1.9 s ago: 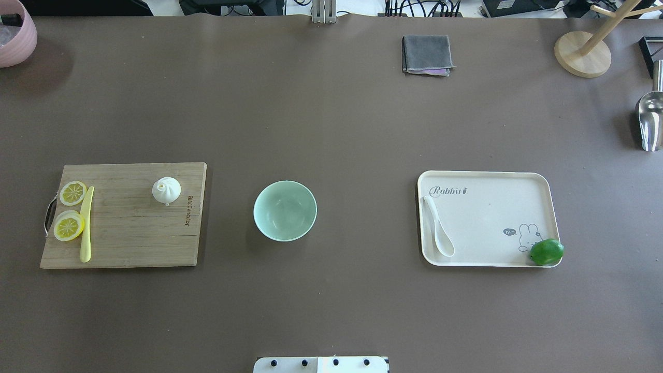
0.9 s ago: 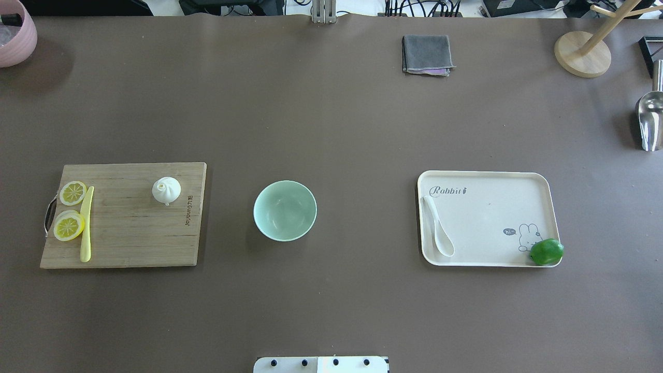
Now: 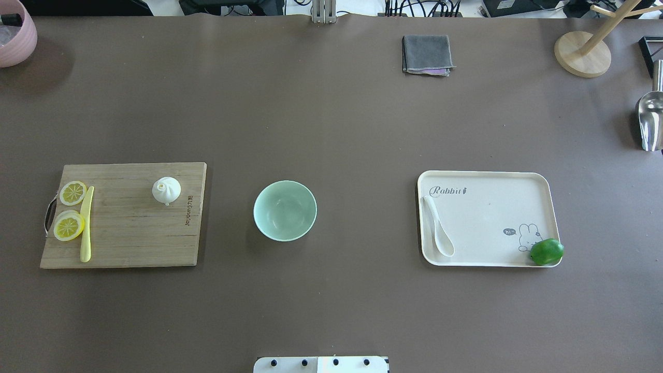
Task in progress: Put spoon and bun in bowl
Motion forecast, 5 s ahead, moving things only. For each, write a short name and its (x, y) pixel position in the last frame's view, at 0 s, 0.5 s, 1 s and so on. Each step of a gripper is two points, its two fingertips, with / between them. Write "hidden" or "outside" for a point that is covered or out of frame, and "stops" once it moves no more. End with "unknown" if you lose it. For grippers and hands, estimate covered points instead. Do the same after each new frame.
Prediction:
robot's left gripper: outside outside outside outside/(3, 160) stops
robot's right gripper: outside (611, 150)/(647, 146) (513, 169)/(550, 169) (437, 204)/(473, 201) (424, 227)/(452, 220) (433, 217)/(448, 211) (426, 218)/(442, 214) (428, 218)/(438, 216) stops

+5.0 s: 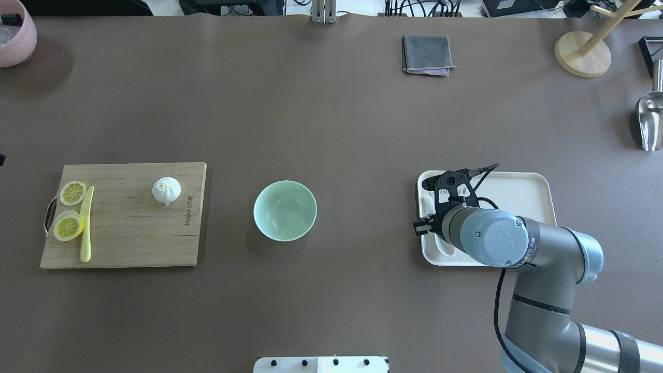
white ceramic spoon: (439, 228) (418, 219) hidden hidden hidden hidden hidden (298, 207) stops
robot's left gripper: outside/(3, 161) outside/(4, 161) outside/(4, 160) outside/(6, 159) outside/(9, 161) outside/(11, 161) outside/(12, 160) (31, 148)/(55, 162) (109, 159)/(135, 176) (147, 169)/(172, 187) (163, 179)/(185, 194)
robot's right gripper: (430, 218)/(437, 216) (412, 208)/(419, 207) (365, 196)/(372, 199) (320, 193)/(326, 198) (301, 192)/(306, 197) (297, 201)/(302, 205) (293, 191)/(320, 209) (327, 174)/(368, 189) (413, 158)/(457, 158) (449, 157)/(491, 153) (451, 157)/(493, 153)

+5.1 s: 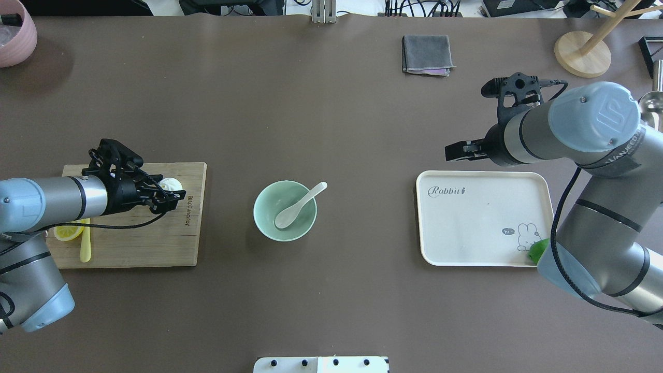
white steamed bun: (169, 191) (220, 190) (271, 191) (290, 210) (274, 220) stops
robot's left gripper: (167, 180)/(185, 193) (205, 172)/(212, 175) (272, 185)/(277, 187) (285, 194)/(296, 198) (250, 184)/(279, 190) (133, 145)/(160, 154) outside/(24, 131) outside outside outside outside
robot's right gripper: (451, 156)/(493, 153) (450, 156)/(492, 153) (450, 157)/(492, 154) (448, 158)/(490, 155) (453, 156)/(495, 152) (513, 144)/(555, 135) (648, 141)/outside outside outside outside outside

